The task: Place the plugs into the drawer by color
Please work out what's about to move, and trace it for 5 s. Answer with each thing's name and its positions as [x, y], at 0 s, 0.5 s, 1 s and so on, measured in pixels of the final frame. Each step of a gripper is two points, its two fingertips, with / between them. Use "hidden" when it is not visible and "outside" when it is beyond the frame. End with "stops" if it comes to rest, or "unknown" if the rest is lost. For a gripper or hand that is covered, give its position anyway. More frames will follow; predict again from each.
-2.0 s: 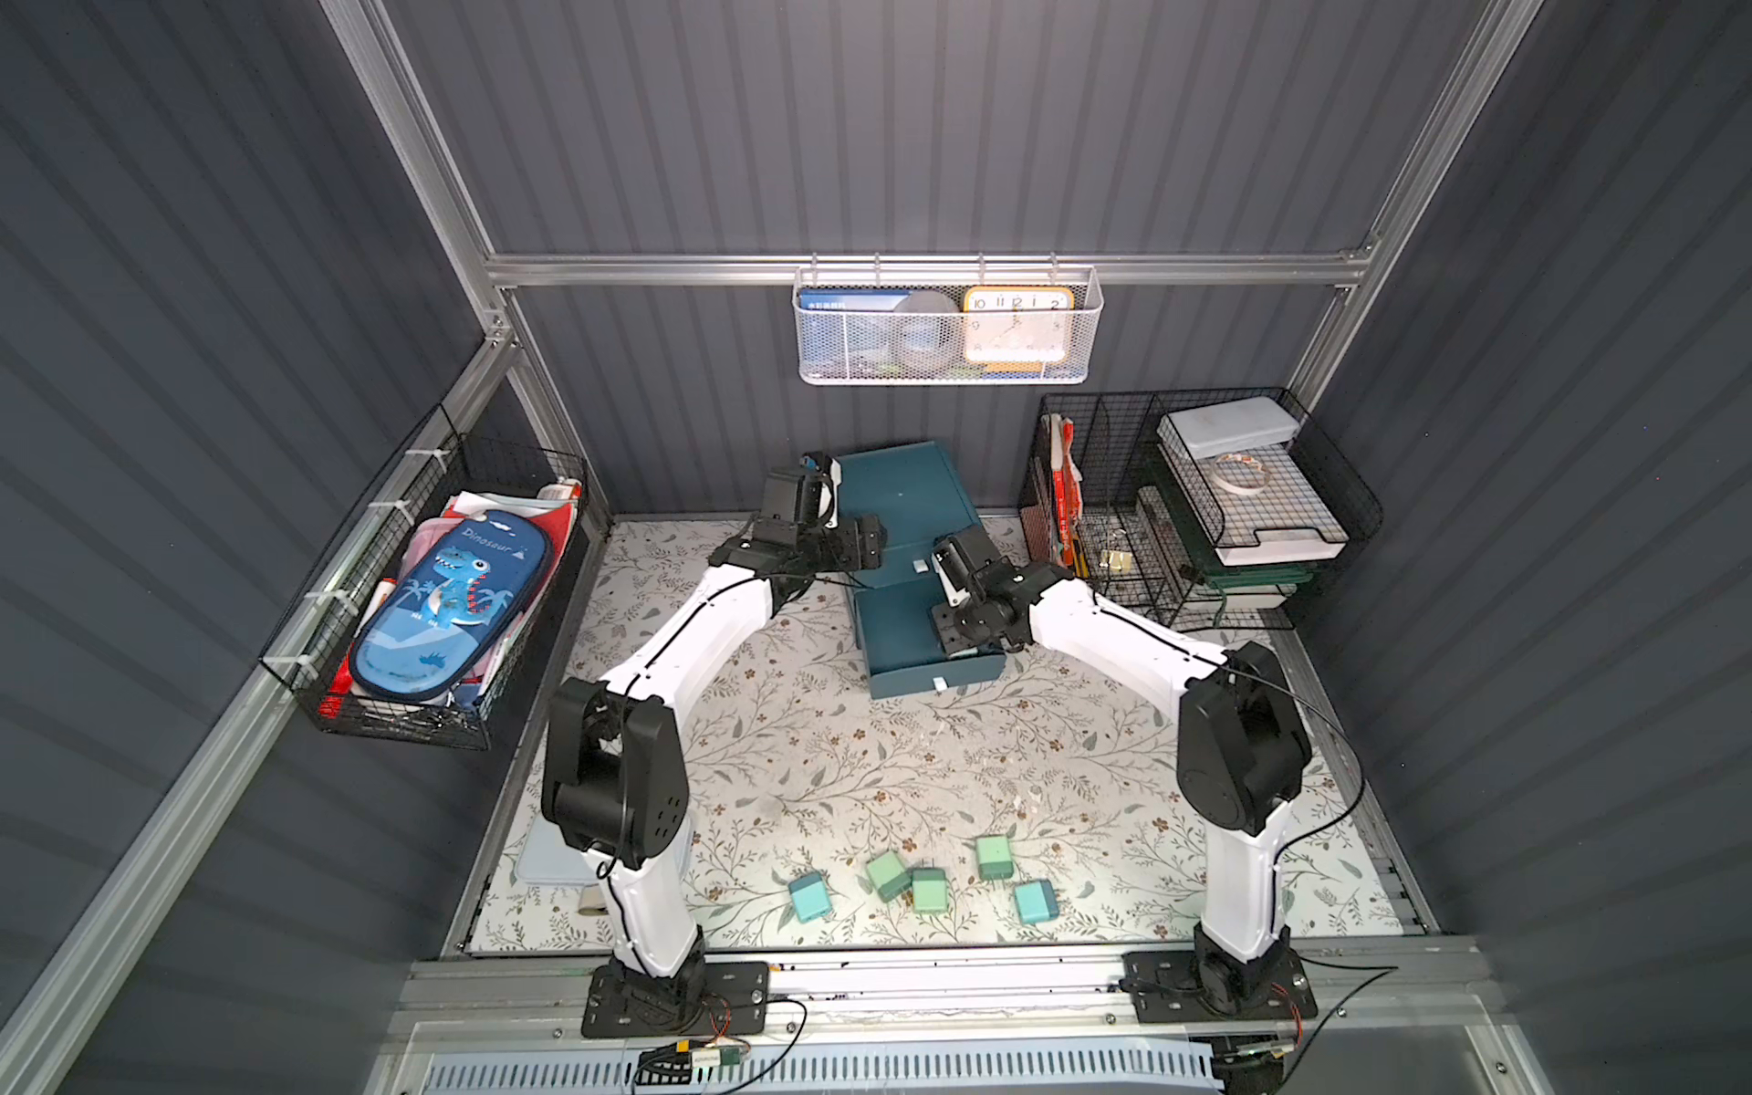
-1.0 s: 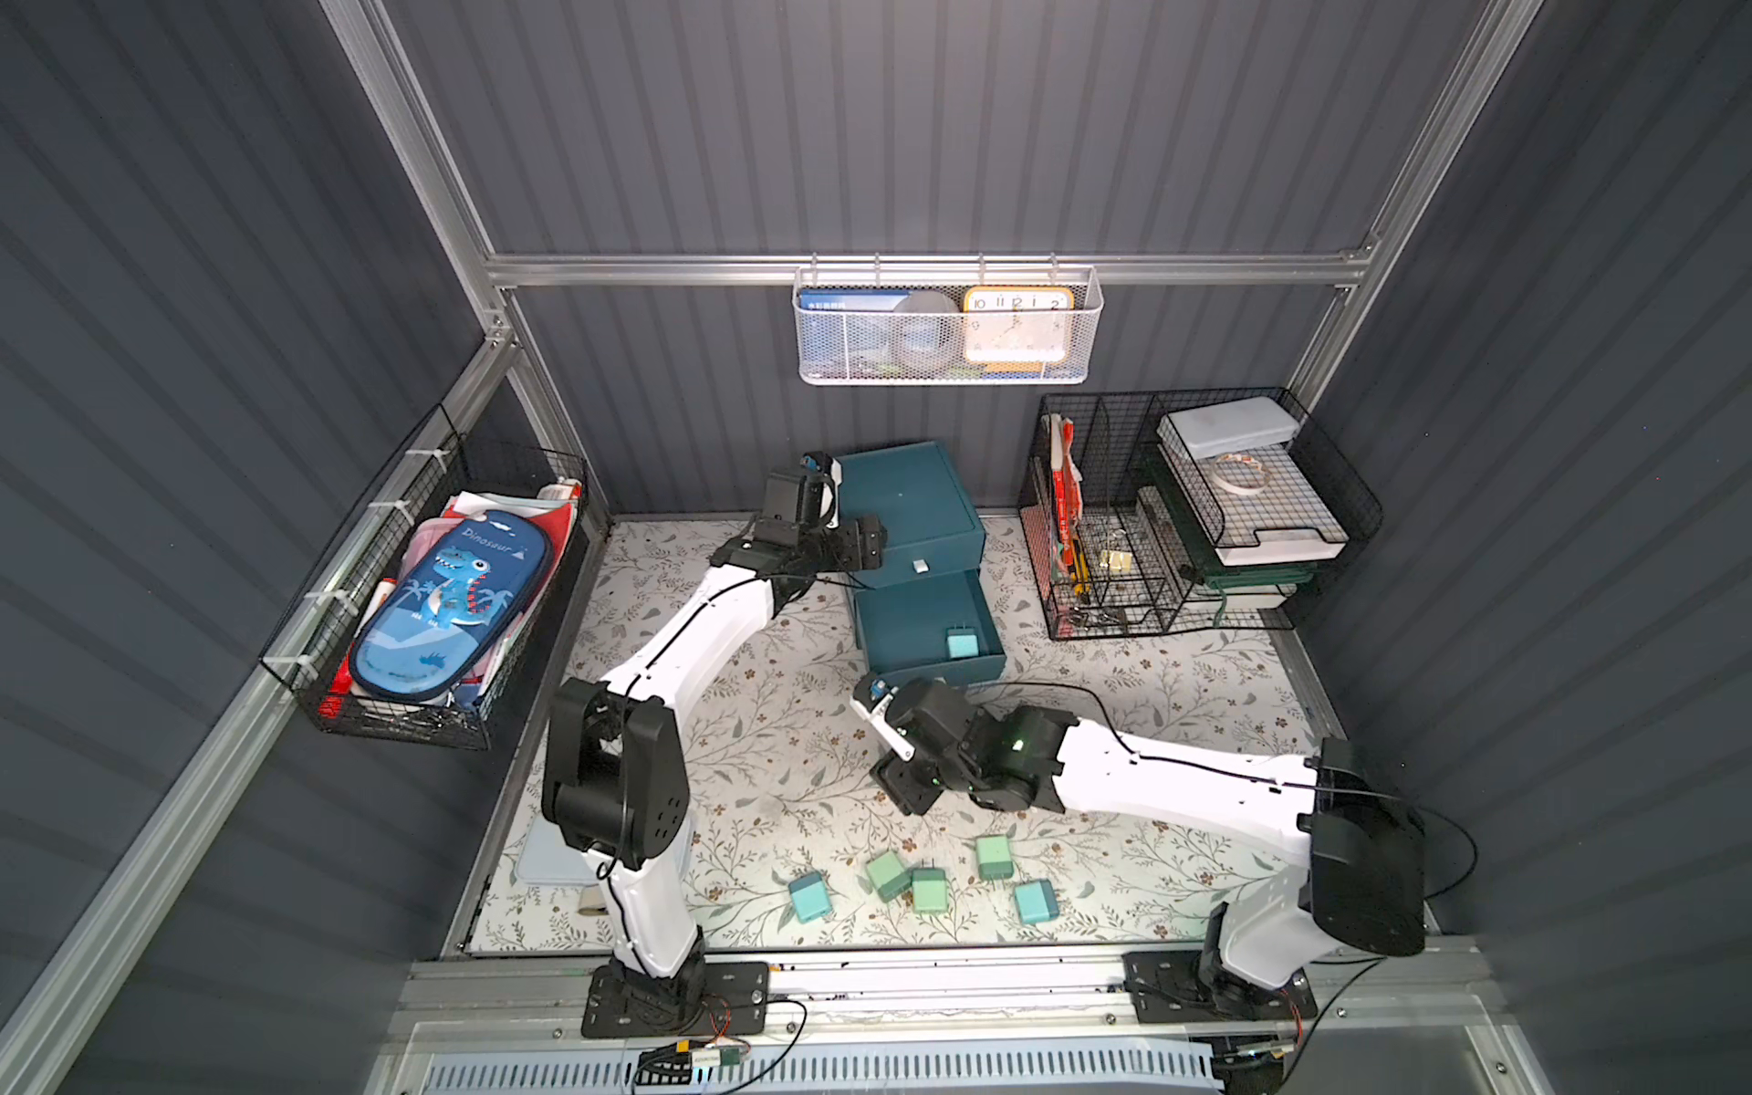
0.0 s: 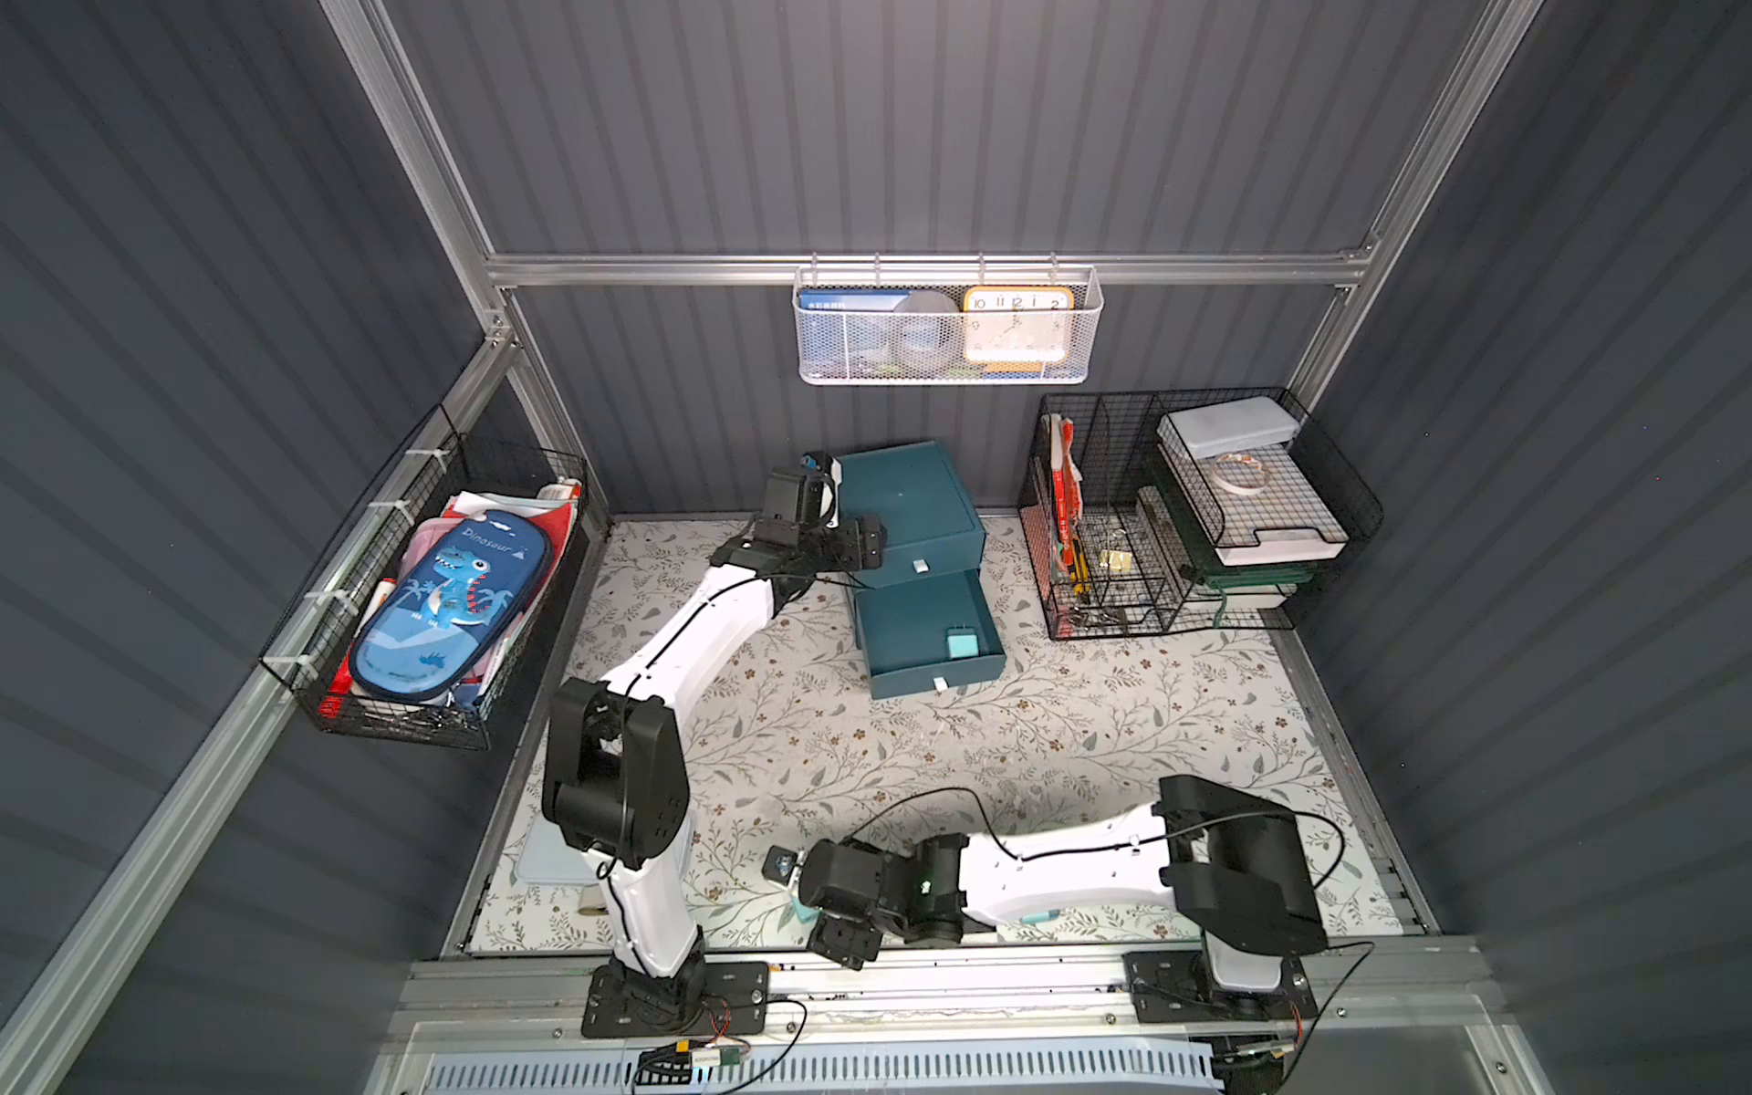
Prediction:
blue plug: [810, 895] [817, 852] [816, 824] hidden hidden [832, 753] hidden hidden hidden [914, 652] [914, 652]
robot's right gripper: [816, 933]/[834, 868] [816, 879]/[837, 821] [810, 847]/[839, 795] [798, 839]/[824, 787] [810, 836]/[833, 791] [822, 800]/[839, 774] [884, 613]/[914, 605] [901, 636]/[927, 630] [896, 643]/[927, 637] [897, 621]/[937, 614] [1015, 739]/[1051, 729]

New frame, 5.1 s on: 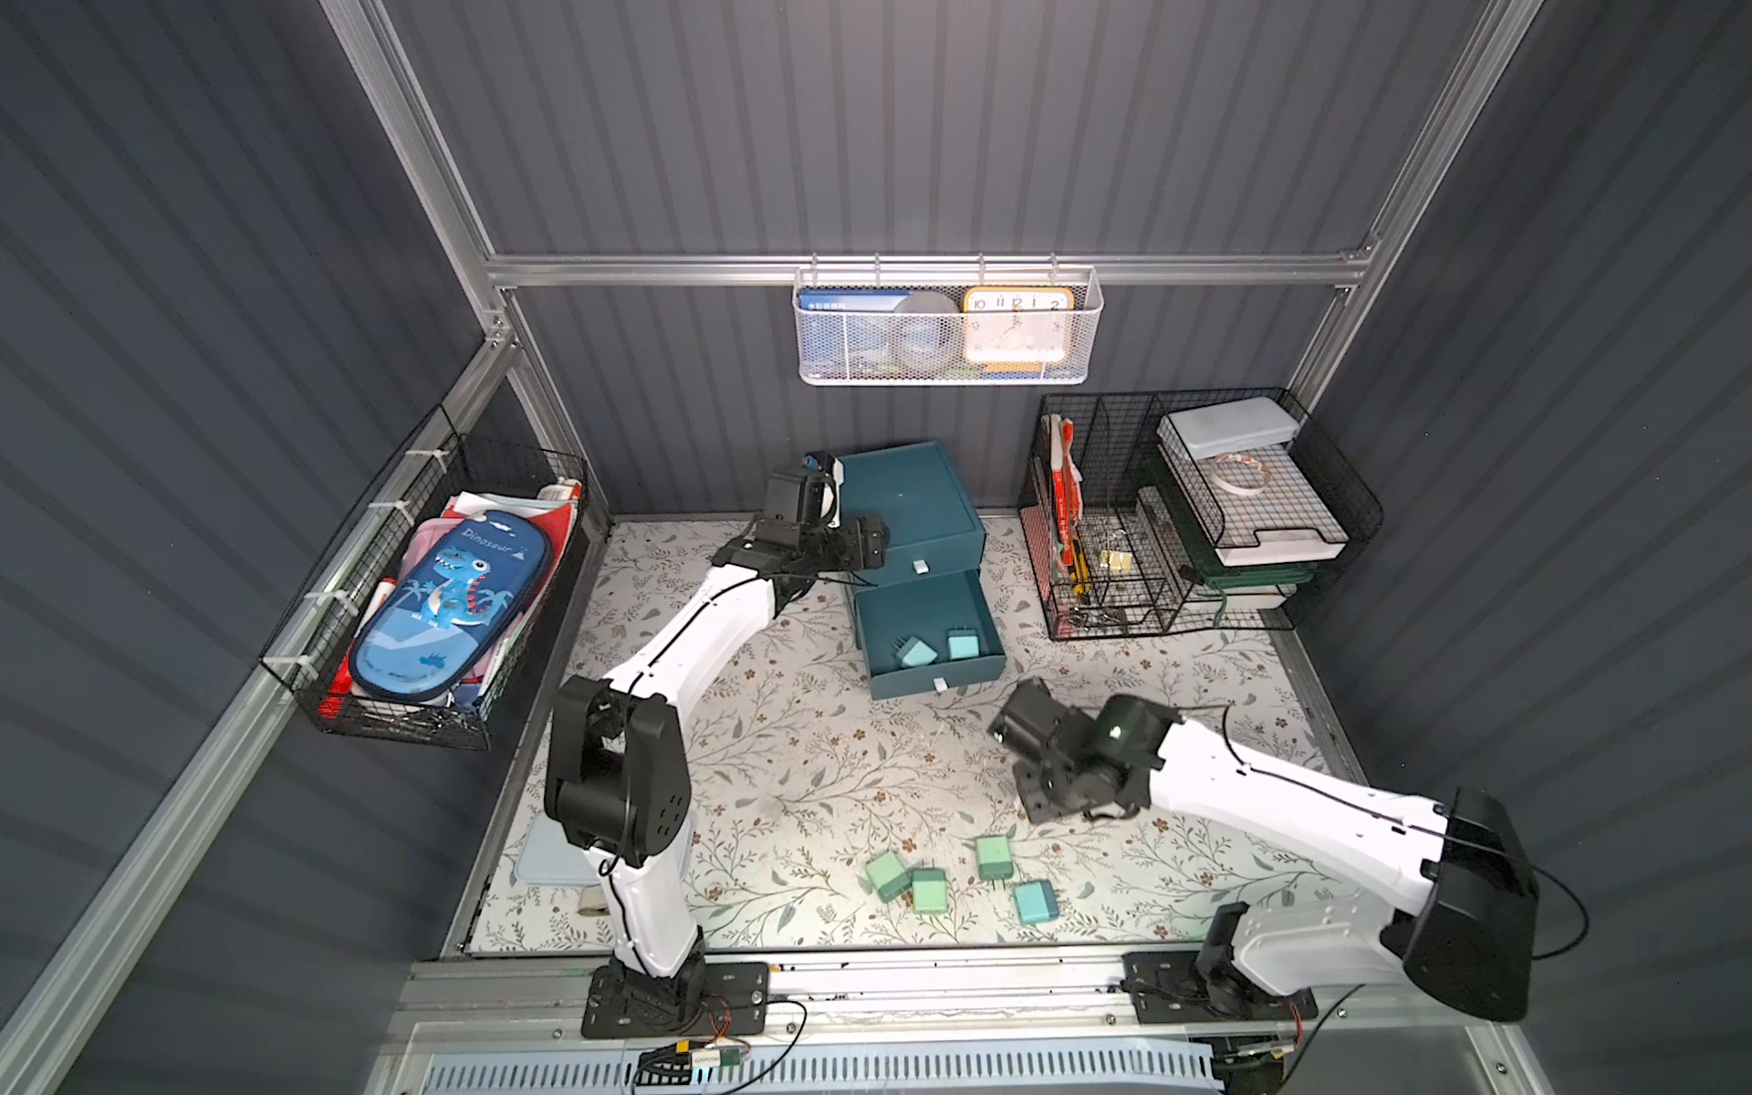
blue plug: [1035, 901] hidden hidden hidden hidden hidden [1048, 799] [1046, 799] hidden hidden hidden
robot's right gripper: [1030, 793]/[1062, 781] [1021, 894]/[1067, 874] [1021, 919]/[1075, 895] [1029, 913]/[1084, 891] [1076, 886]/[1115, 884] [1051, 840]/[1097, 841] [1024, 801]/[1068, 796] [1018, 766]/[1068, 779] [1028, 788]/[1076, 808] [1035, 785]/[1075, 800] [1038, 785]/[1067, 794]

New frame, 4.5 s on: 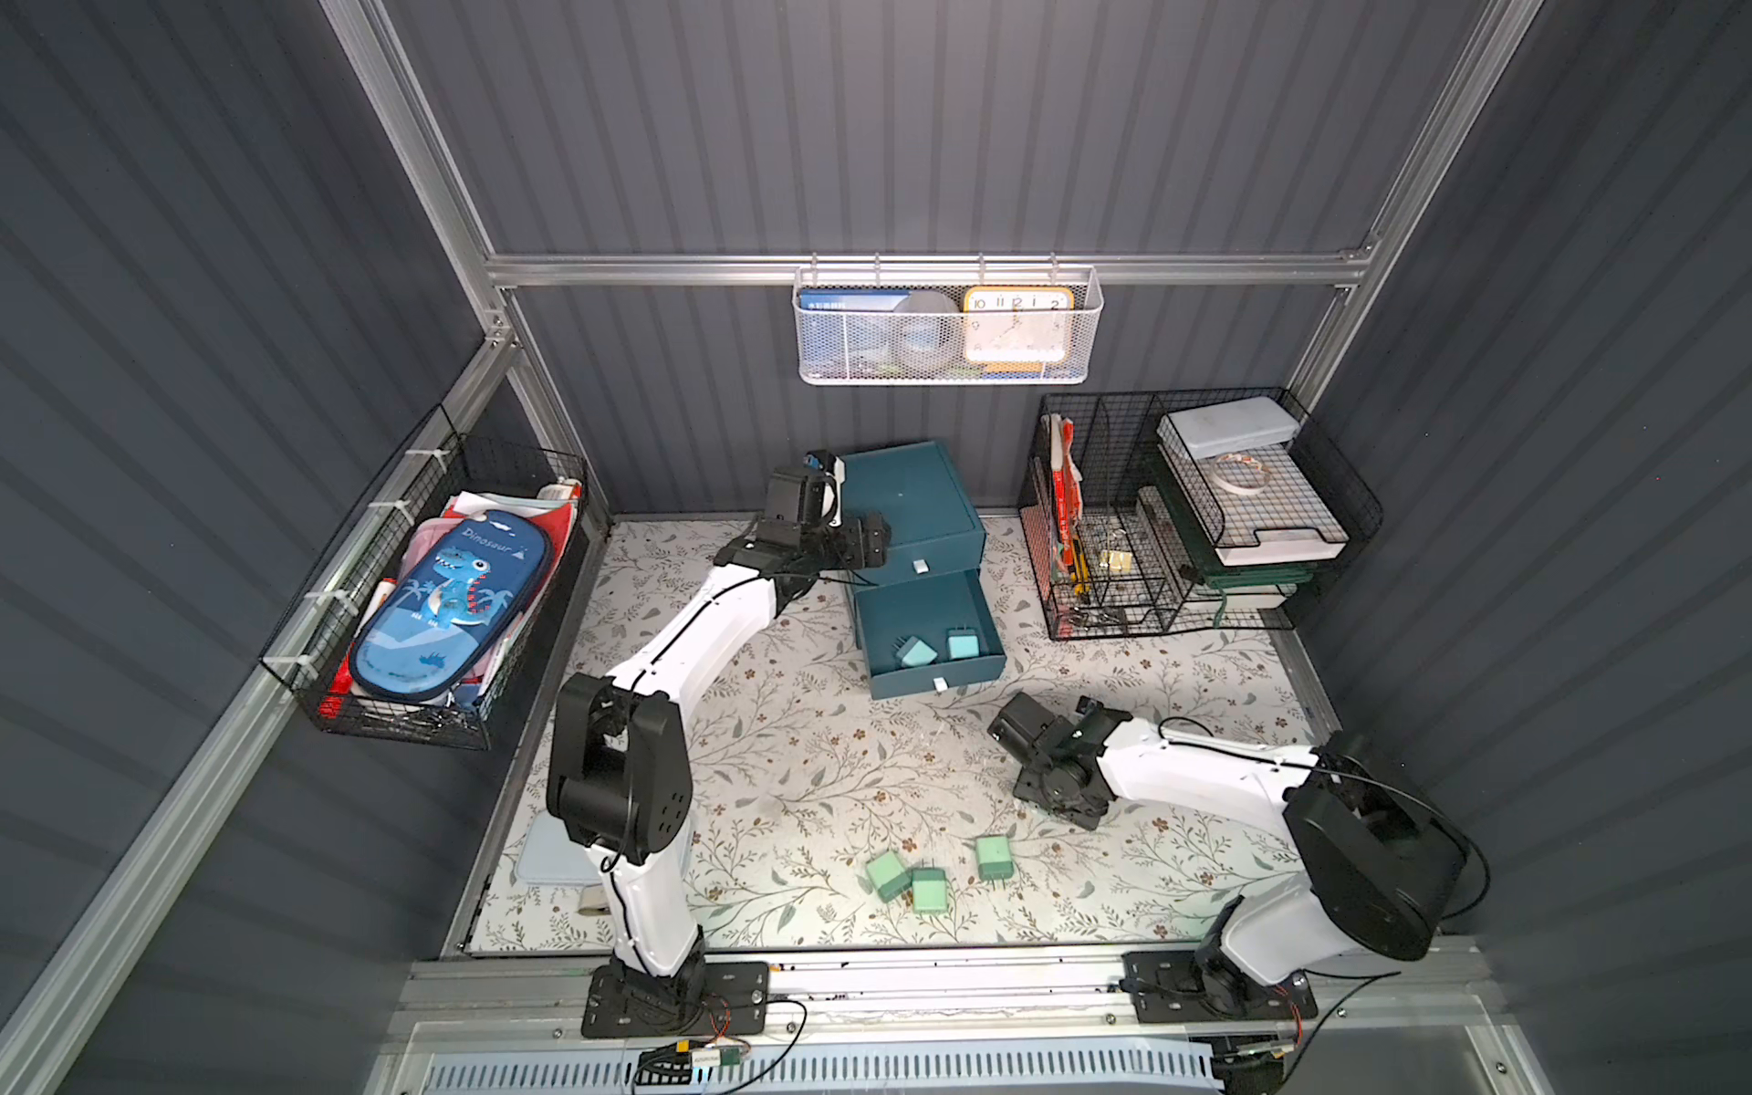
teal drawer: [928, 635] [928, 635] [928, 635] [928, 635] [928, 635] [928, 635] [928, 635] [928, 635] [918, 604] [909, 575] [909, 575]
blue plug: [961, 643] [961, 643] [961, 643] hidden hidden hidden hidden [961, 643] [948, 607] [939, 578] [939, 578]
blue plug: [914, 652] [914, 652] [914, 652] hidden hidden hidden hidden [920, 652] [904, 614] [895, 583] [895, 583]
blue plug: hidden hidden hidden hidden hidden hidden hidden [890, 657] [874, 620] [865, 589] [865, 589]
robot's right gripper: [1035, 785]/[1075, 800] [1038, 785]/[1067, 794] [1008, 694]/[1039, 696] [892, 641]/[920, 635] [877, 652]/[904, 645] [873, 647]/[909, 637] [939, 676]/[955, 672] [938, 686]/[943, 686] [911, 650]/[915, 650] [898, 609]/[902, 610] [899, 611]/[903, 612]

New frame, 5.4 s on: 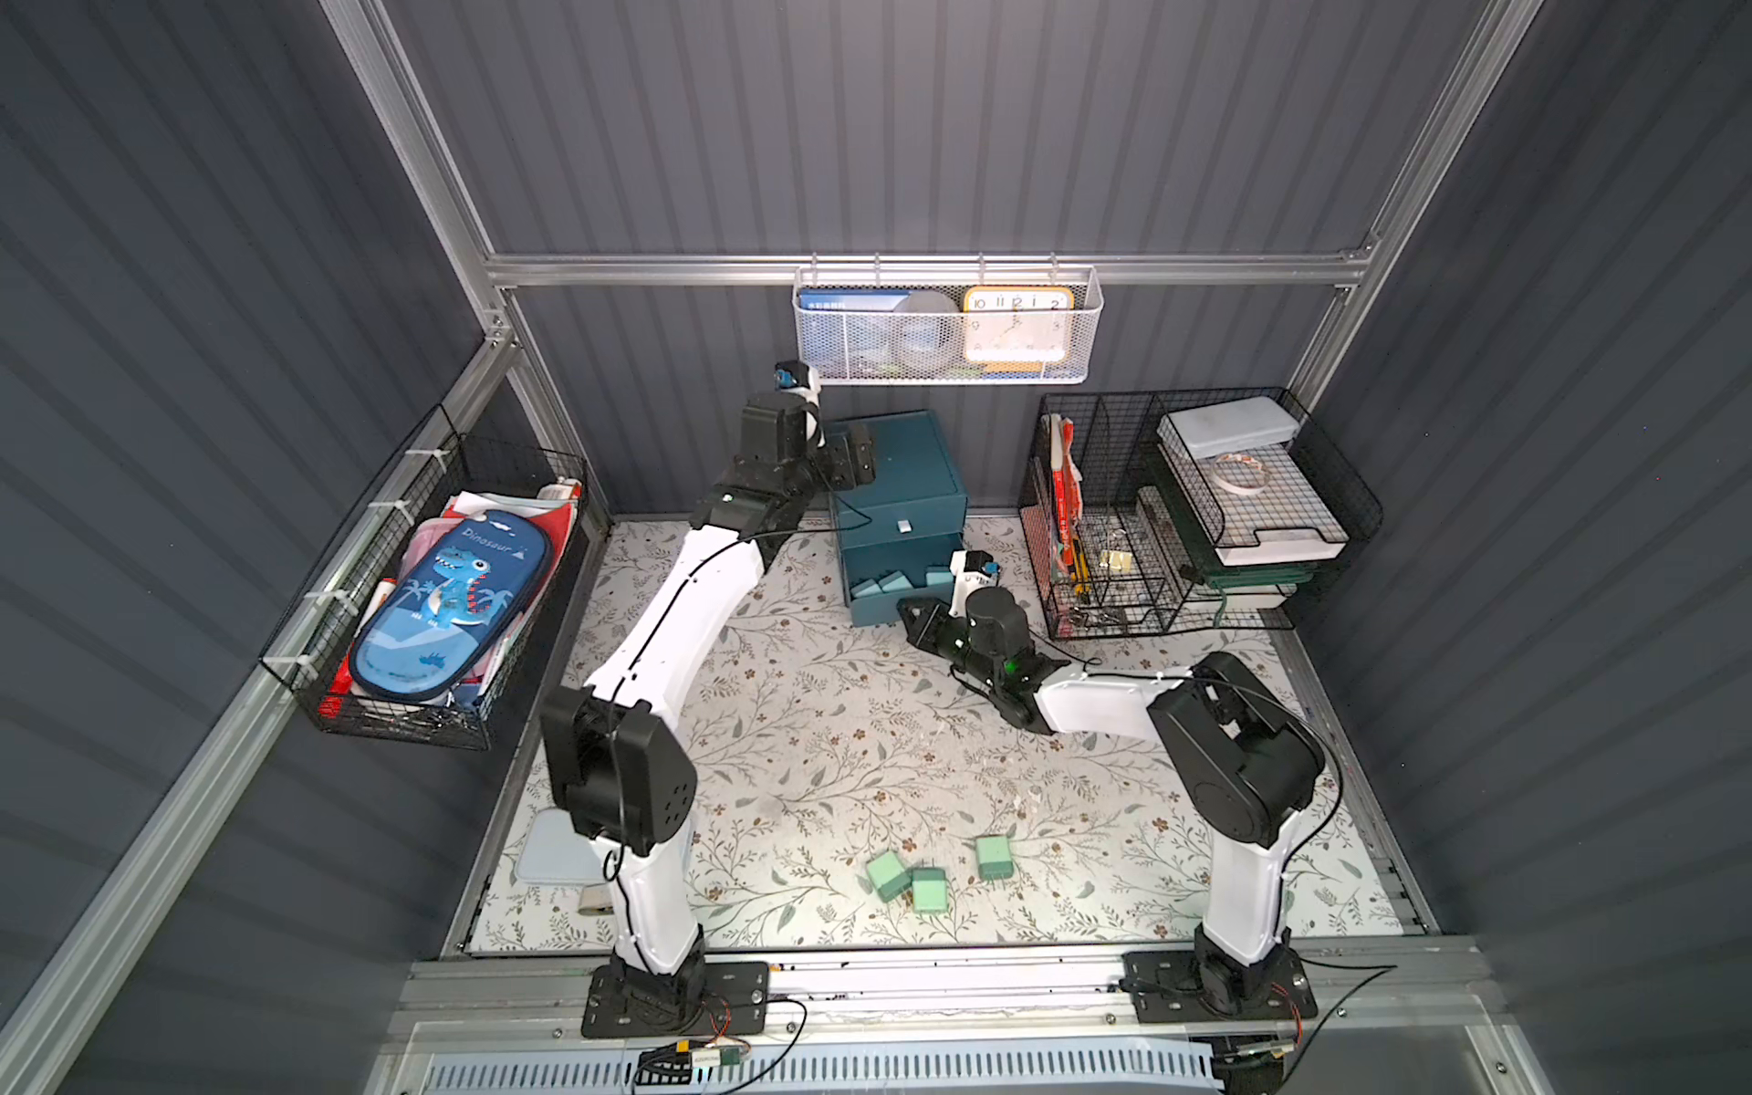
robot's left gripper: [811, 440]/[870, 435] [821, 493]/[874, 491] [814, 494]/[866, 491] [818, 495]/[869, 492] stops
robot's right gripper: [899, 603]/[902, 604] [901, 599]/[905, 600] [897, 597]/[900, 598] [887, 563]/[890, 564] [874, 551]/[877, 552] [901, 577]/[906, 581] [896, 579]/[904, 588] [896, 583]/[904, 591] [894, 582]/[900, 588] [897, 586]/[897, 586] [910, 622]/[910, 623]

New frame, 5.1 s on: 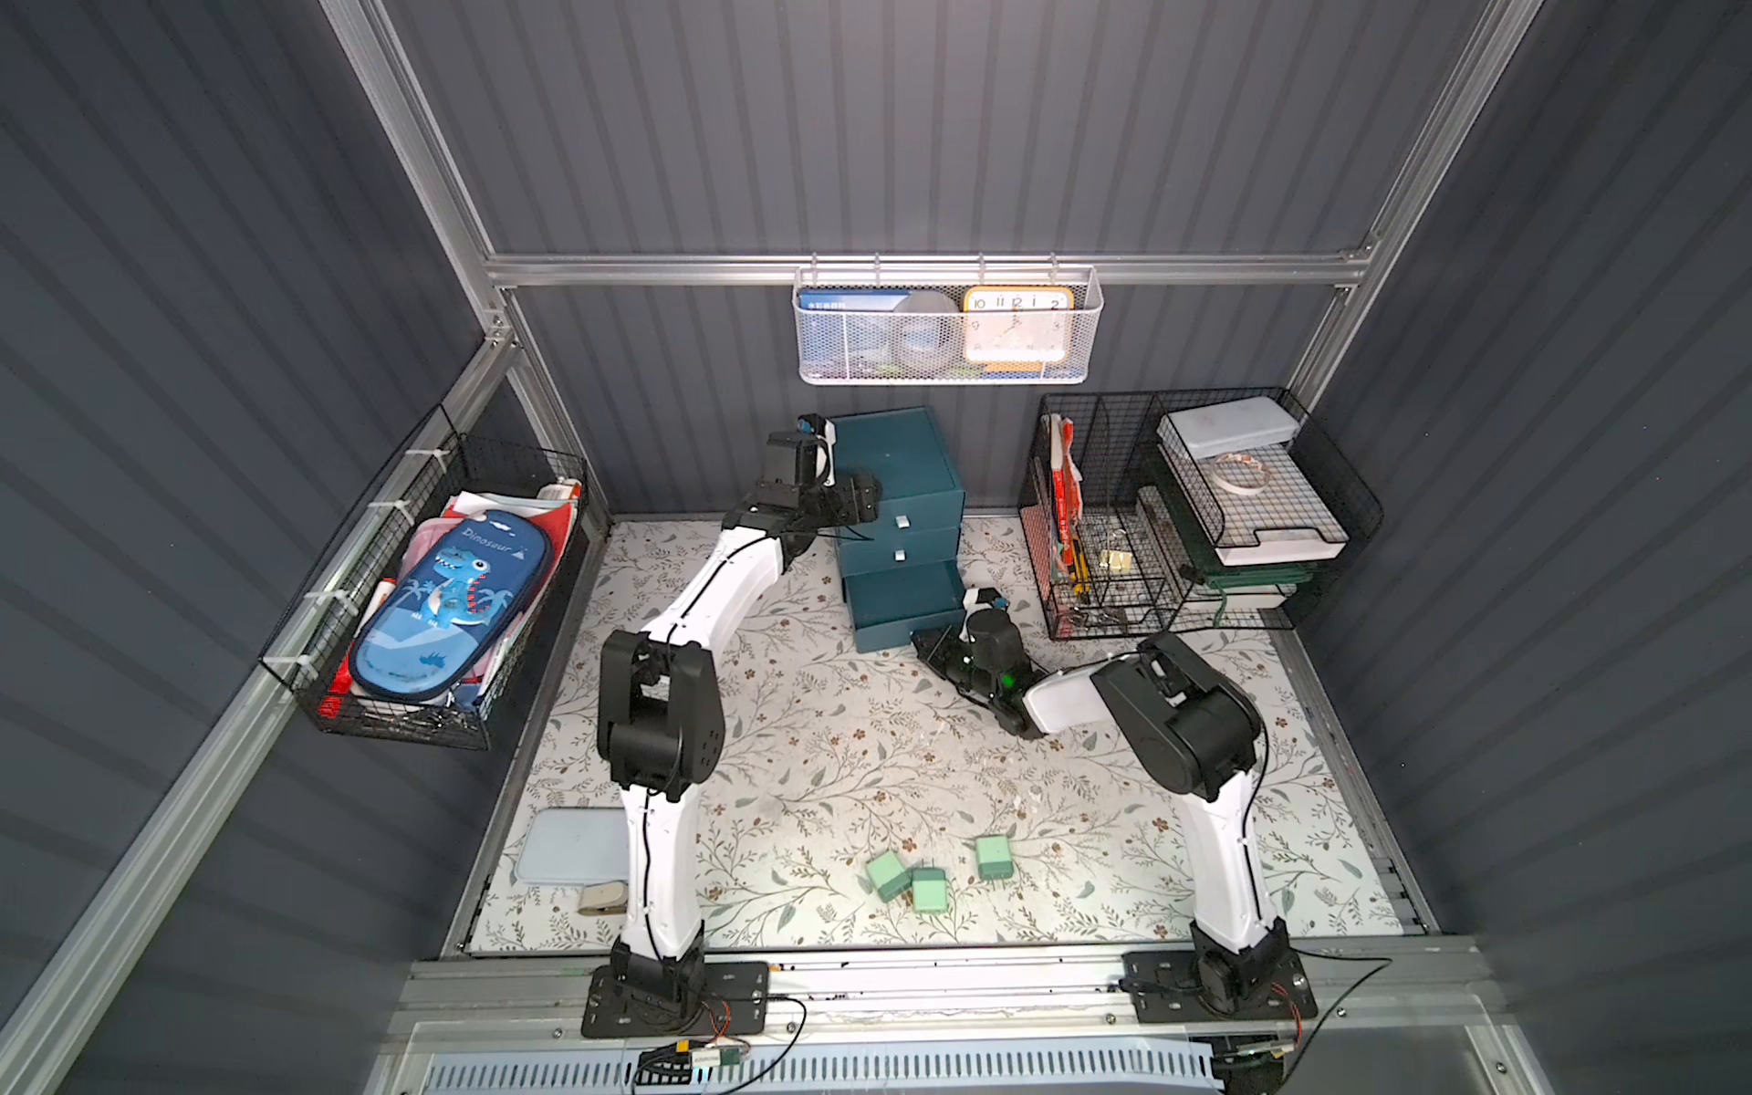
green plug: [994, 857] [994, 857] [994, 857] [994, 857] [996, 859] [1002, 862] hidden hidden hidden hidden [939, 613]
robot's right gripper: [914, 637]/[914, 637] [914, 652]/[914, 653] [909, 659]/[925, 665] [947, 780]/[979, 774] [973, 833]/[1018, 825] [977, 853]/[1024, 845] [974, 832]/[1004, 827] [935, 624]/[962, 617] [919, 604]/[942, 594] [924, 609]/[952, 599] [922, 594]/[956, 581]

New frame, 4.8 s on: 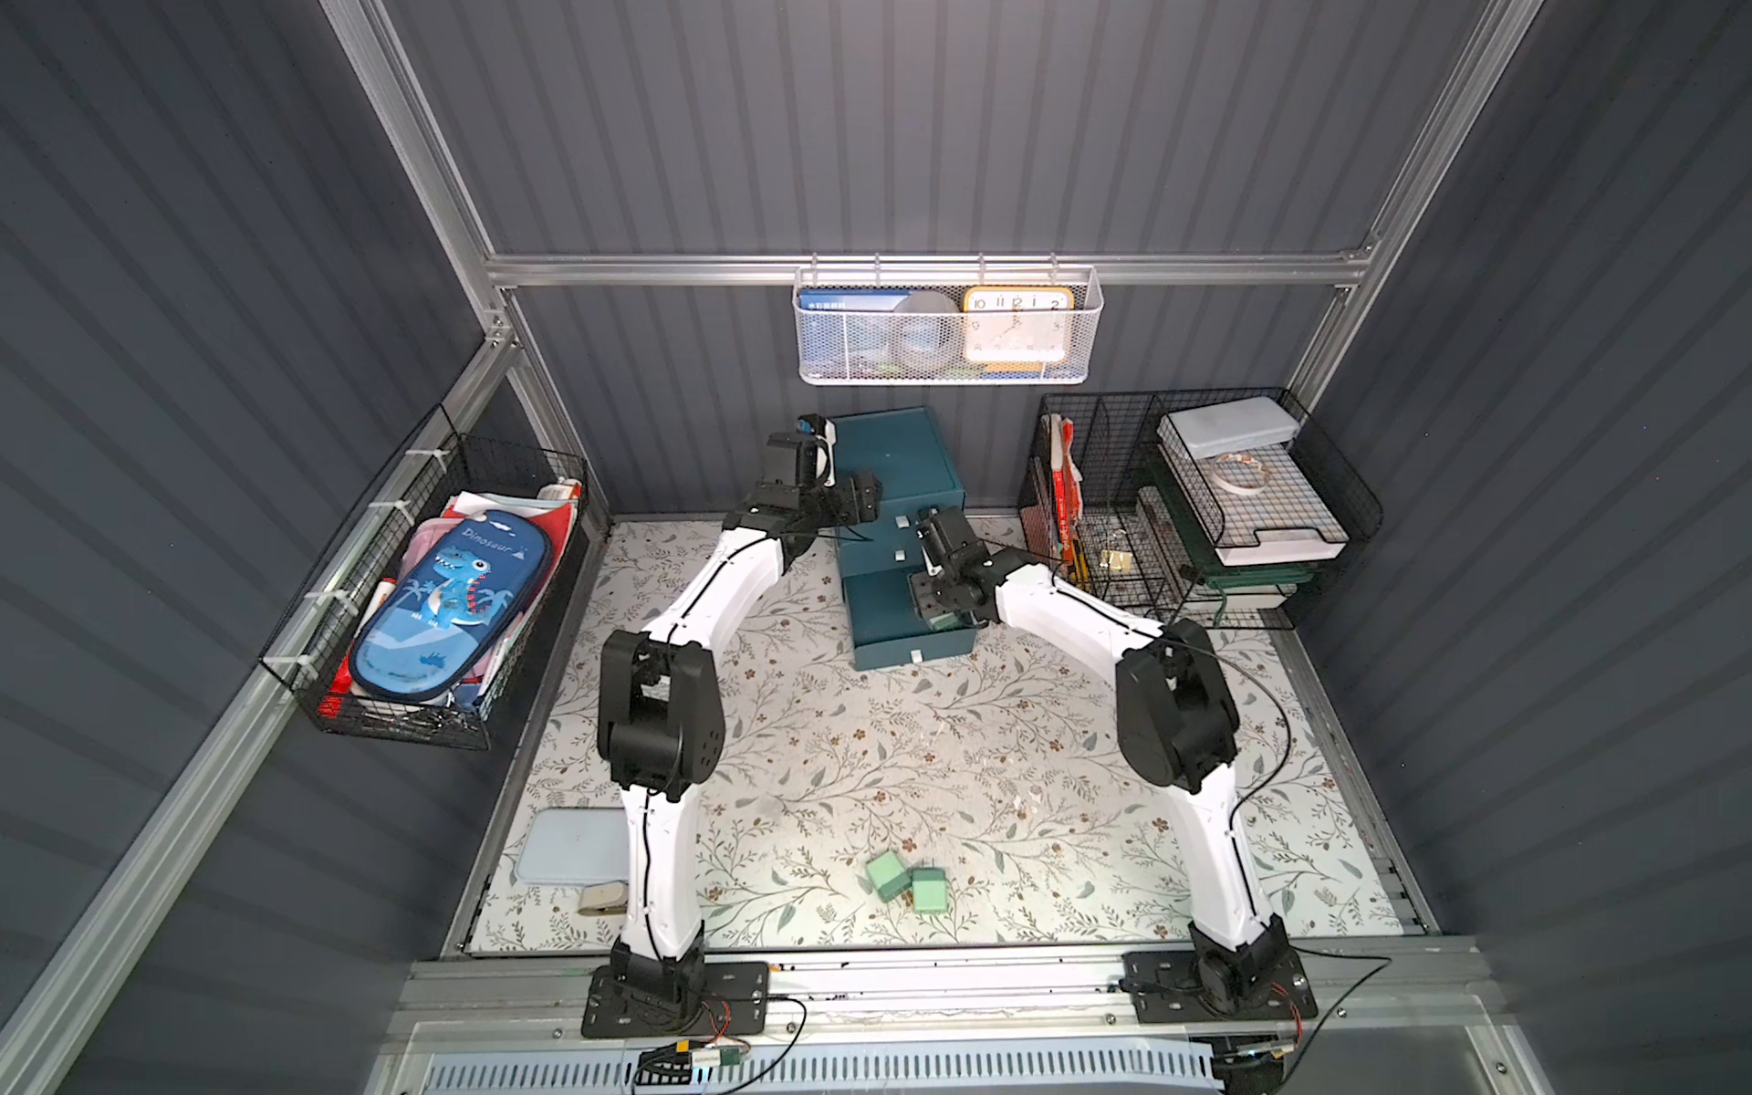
robot's right gripper: [916, 593]/[950, 581] [913, 771]/[940, 743] [932, 909]/[962, 859] [936, 883]/[970, 839] [937, 821]/[979, 797] [927, 824]/[976, 801] [930, 818]/[958, 805] [931, 788]/[958, 775] [903, 620]/[929, 610] stops

